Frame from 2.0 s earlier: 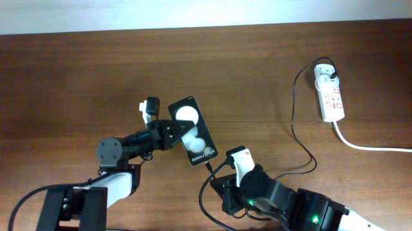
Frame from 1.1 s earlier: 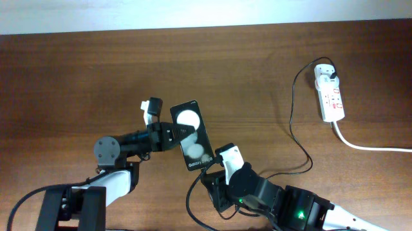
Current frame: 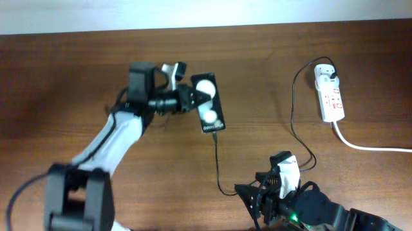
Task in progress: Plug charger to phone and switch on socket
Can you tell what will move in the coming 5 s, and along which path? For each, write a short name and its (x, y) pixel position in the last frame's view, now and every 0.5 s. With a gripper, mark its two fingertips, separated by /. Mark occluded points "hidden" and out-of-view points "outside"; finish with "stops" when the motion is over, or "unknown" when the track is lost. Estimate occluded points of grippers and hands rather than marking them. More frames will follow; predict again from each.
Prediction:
black Galaxy flip phone: (208, 103) (209, 112) stops
robot's left gripper: (209, 97)/(209, 97) (211, 107)/(212, 107) (205, 109)/(212, 106) (190, 104)/(212, 100) (136, 106)/(169, 102) (87, 138)/(131, 133) (57, 189)/(106, 184) outside/(101, 224) outside/(101, 224) outside outside
robot's right gripper: (236, 187)/(255, 176) (241, 186)/(267, 174) (240, 187)/(268, 174) (240, 186)/(269, 173) (273, 165)/(286, 164) (316, 137)/(316, 137) (333, 104)/(333, 104) (338, 92)/(338, 93) (345, 90)/(345, 90) (337, 89)/(338, 89) (336, 89)/(336, 89)

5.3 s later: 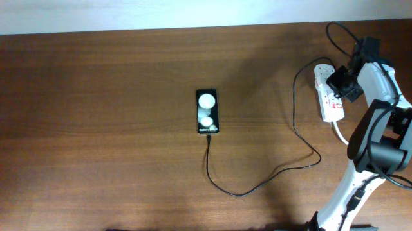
robot's left gripper: outside outside outside outside outside outside outside (78, 180)/(120, 178) (98, 152)/(134, 150) (107, 146)/(140, 144) (106, 148)/(139, 144)
robot's right gripper: (334, 91)/(334, 91) (320, 104)/(320, 104) (356, 90)/(356, 90) (352, 97)/(352, 97) (333, 90)/(333, 91) (317, 99)/(317, 99) (322, 116)/(323, 116) (327, 124)/(327, 124) (339, 135)/(339, 135) (343, 147)/(343, 147) (347, 153)/(347, 153)

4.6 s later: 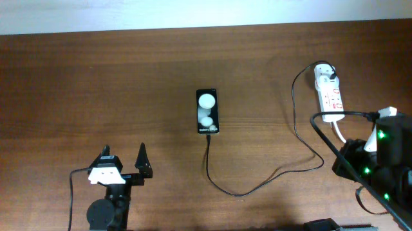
robot's right gripper: (345, 148)/(345, 148) (347, 154)/(347, 154) (347, 154)/(347, 154) (347, 155)/(347, 155) (346, 152)/(347, 152) (327, 151)/(372, 163) (320, 148)/(362, 159) (310, 159)/(347, 165) (305, 141)/(342, 140) (294, 137)/(328, 136) (296, 136)/(329, 138)

